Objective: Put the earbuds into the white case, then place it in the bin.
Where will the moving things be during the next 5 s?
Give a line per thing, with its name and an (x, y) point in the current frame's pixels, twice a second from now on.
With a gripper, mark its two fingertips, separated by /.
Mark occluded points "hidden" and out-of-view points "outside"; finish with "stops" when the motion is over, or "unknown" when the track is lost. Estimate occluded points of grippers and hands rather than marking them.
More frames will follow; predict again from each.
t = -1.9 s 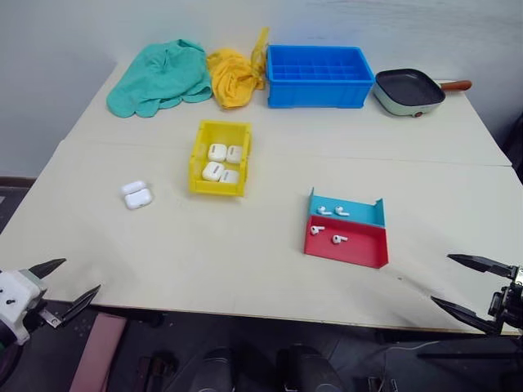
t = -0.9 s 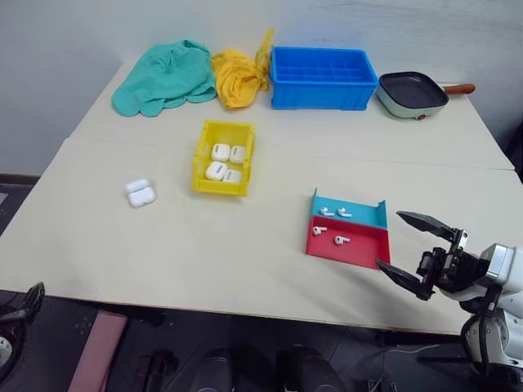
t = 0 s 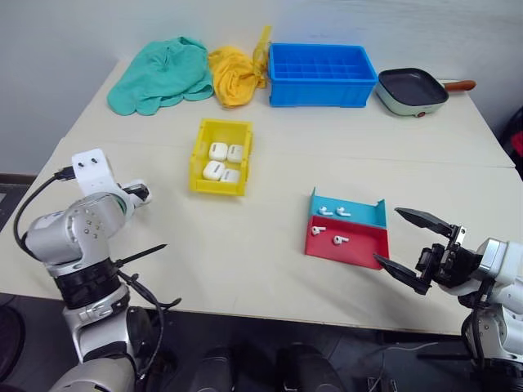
white earbud case: (138, 194) (140, 192) (143, 191) (138, 193) (128, 197) (242, 204) (280, 234) (278, 245) (272, 244) (270, 248) (267, 255)
left gripper: (124, 193)/(148, 191) (127, 194)/(153, 190) (130, 196)/(159, 189) (125, 199)/(155, 191) (115, 203)/(147, 194) (245, 194)/(260, 223) (291, 215)/(295, 260) (288, 225)/(292, 269) (280, 226)/(287, 266) (276, 230)/(284, 268) (273, 238)/(281, 275)
right gripper: (395, 209)/(373, 254) (397, 221)/(376, 266) (399, 233)/(379, 278) (399, 237)/(379, 282) (397, 240)/(380, 282) (431, 262)/(412, 301) (419, 227)/(403, 268) (375, 218)/(367, 248) (353, 224)/(348, 244) (340, 230)/(337, 244) (340, 233)/(337, 244)

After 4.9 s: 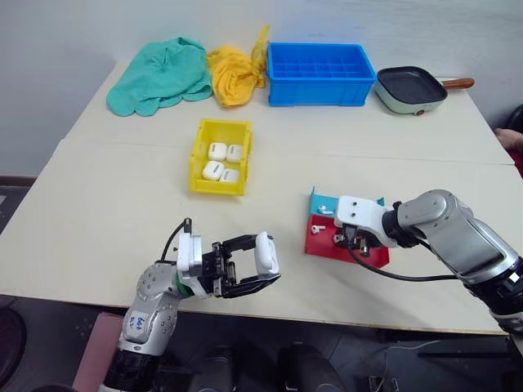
white earbud case: (266, 255) (267, 257) (267, 256) (278, 246) (291, 221) (296, 206) (296, 207) (297, 209) (295, 207) (287, 213) (271, 215)
white earbud: (340, 238) (340, 238) (339, 239) (347, 199) (336, 181) (319, 189) (311, 195) (306, 195) (300, 190) (291, 201) (275, 205)
left gripper: (273, 238)/(281, 274) (274, 239)/(282, 277) (274, 238)/(282, 275) (287, 228)/(293, 269) (303, 204)/(308, 246) (309, 190)/(313, 231) (308, 192)/(313, 233) (309, 194)/(314, 236) (308, 191)/(313, 232) (298, 195)/(303, 237) (281, 197)/(287, 236)
right gripper: (340, 233)/(337, 244) (340, 234)/(337, 245) (341, 237)/(339, 243) (345, 193)/(341, 204) (331, 172)/(326, 188) (315, 179)/(309, 197) (308, 184)/(302, 202) (302, 184)/(296, 202) (296, 179)/(292, 197) (372, 162)/(357, 199) (471, 232)/(441, 262)

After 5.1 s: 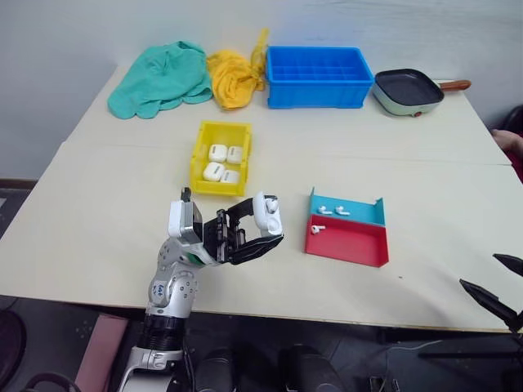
white earbud case: (267, 215) (264, 214) (266, 216) (268, 218) (270, 219) (266, 218) (265, 217) (268, 209) (275, 200) (281, 197) (281, 193)
white earbud: (271, 205) (268, 205) (270, 207) (272, 209) (274, 211) (270, 209) (269, 208) (272, 200) (279, 191) (286, 188) (285, 184)
white earbud: (342, 211) (350, 214) (351, 212) (349, 212) (345, 212) (345, 212) (345, 213) (355, 192) (337, 175) (303, 185) (289, 197)
left gripper: (277, 197)/(284, 235) (273, 197)/(281, 235) (275, 199)/(282, 238) (276, 201)/(285, 239) (279, 203)/(288, 241) (275, 201)/(284, 239) (274, 200)/(283, 238) (276, 191)/(285, 229) (284, 182)/(292, 221) (292, 180)/(300, 220) (291, 177)/(299, 215)
right gripper: (493, 255)/(459, 280) (391, 194)/(378, 229) (344, 191)/(337, 208) (348, 199)/(342, 216) (345, 203)/(339, 217) (345, 208)/(341, 217) (346, 210)/(343, 217) (353, 188)/(350, 197) (332, 170)/(330, 182) (299, 180)/(296, 193) (287, 187)/(287, 207)

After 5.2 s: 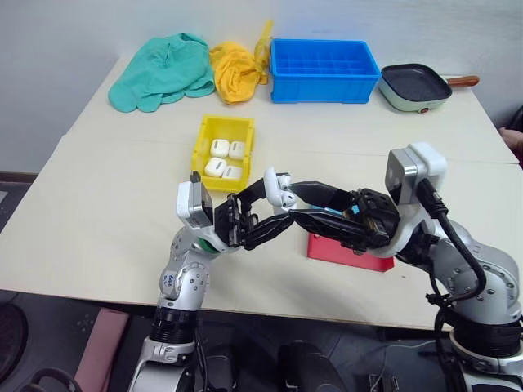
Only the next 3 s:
white earbud case: (279, 190) (279, 199) (282, 213) (285, 226) (225, 191) (212, 148) (224, 155)
left gripper: (289, 174)/(297, 212) (287, 182)/(297, 219) (288, 196)/(297, 231) (288, 209)/(297, 243) (218, 180)/(239, 201) (200, 140)/(227, 152) (193, 158)/(215, 180)
right gripper: (287, 187)/(288, 212) (299, 200)/(299, 224) (299, 210)/(299, 225) (299, 220)/(298, 225) (408, 198)/(384, 221) (442, 219)/(401, 250) (423, 207)/(387, 241)

